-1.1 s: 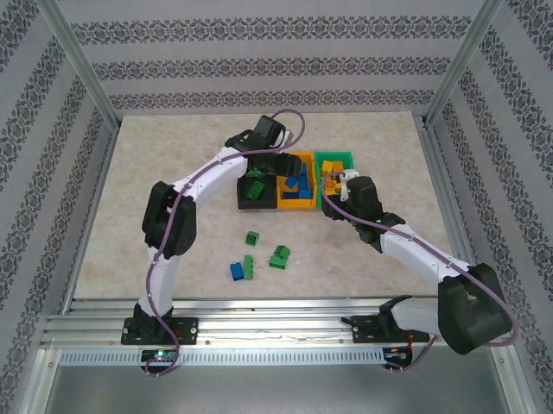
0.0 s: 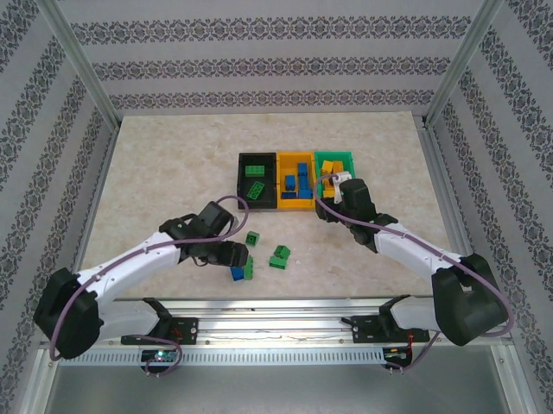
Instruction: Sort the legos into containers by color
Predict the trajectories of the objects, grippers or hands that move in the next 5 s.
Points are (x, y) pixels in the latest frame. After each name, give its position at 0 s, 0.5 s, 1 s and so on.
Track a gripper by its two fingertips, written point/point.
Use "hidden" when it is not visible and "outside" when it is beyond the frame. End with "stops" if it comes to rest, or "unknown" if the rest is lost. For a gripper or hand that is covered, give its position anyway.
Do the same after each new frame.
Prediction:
blue lego brick: (237, 271) hidden hidden hidden hidden (290, 169) (290, 169) (290, 169) (290, 169) (290, 169) hidden
square green lego brick: (252, 238) (252, 238) (252, 238) (252, 238) (252, 238) (252, 238) hidden hidden (250, 181) stops
robot's left gripper: (224, 256)/(243, 259) (227, 270)/(245, 268) (231, 266)/(240, 266) (253, 212)/(261, 213) (288, 167)/(305, 171) (248, 213)/(269, 218) (248, 239)/(261, 242) (247, 205)/(254, 207) (239, 180)/(258, 183) (220, 225)/(240, 228) (225, 267)/(243, 269)
robot's right gripper: (320, 201)/(335, 199) (318, 203)/(333, 200) (318, 203)/(333, 200) (317, 203)/(333, 200) (317, 201)/(332, 198) (317, 201)/(332, 197) (316, 201)/(332, 198) (312, 204)/(327, 200) (279, 243)/(293, 238) (275, 247)/(287, 244) (274, 254)/(282, 252)

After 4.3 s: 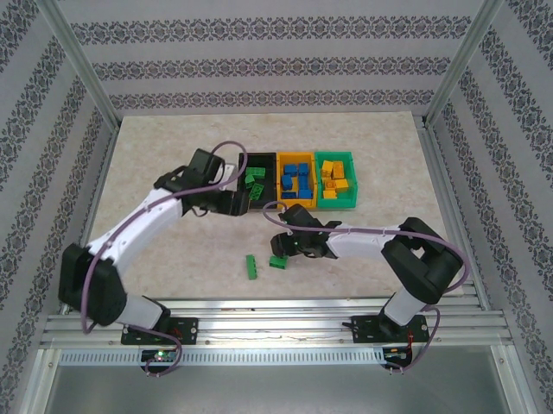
long green lego brick: (251, 267) (251, 267) (251, 267) (251, 267) hidden hidden (265, 180) stops
rectangular green lego brick: (277, 262) (278, 264) (279, 266) (279, 267) (279, 267) hidden hidden hidden hidden (249, 168) (249, 170)
robot's left gripper: (225, 203)/(244, 206) (223, 263)/(241, 266) (235, 270)/(253, 271) (243, 268)/(259, 270) (251, 251)/(257, 252) (247, 183)/(261, 184) (232, 187)/(252, 190) (198, 209)/(217, 206) (185, 207)/(203, 200) (157, 204)/(183, 193) (149, 207)/(178, 200)
robot's right gripper: (275, 246)/(288, 244) (271, 256)/(284, 252) (274, 235)/(282, 233) (263, 179)/(277, 177) (280, 241)/(294, 235) (276, 273)/(291, 264) (269, 267)/(282, 260) (263, 233)/(273, 229) (255, 172)/(272, 168) (304, 186)/(327, 180) (379, 195)/(407, 201)

